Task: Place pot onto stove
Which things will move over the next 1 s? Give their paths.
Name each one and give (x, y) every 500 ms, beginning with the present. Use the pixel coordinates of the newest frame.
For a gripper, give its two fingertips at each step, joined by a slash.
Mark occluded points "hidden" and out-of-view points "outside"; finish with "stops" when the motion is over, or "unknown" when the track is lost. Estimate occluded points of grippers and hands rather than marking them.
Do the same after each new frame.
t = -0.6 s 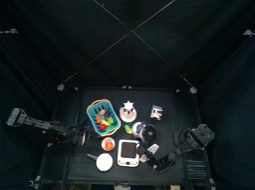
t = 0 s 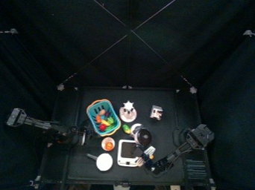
silver pot with black lid: (142, 137) (135, 147) (131, 149)
robot's right gripper: (139, 147)/(140, 146) (132, 157)/(133, 155) (126, 161)/(127, 159)

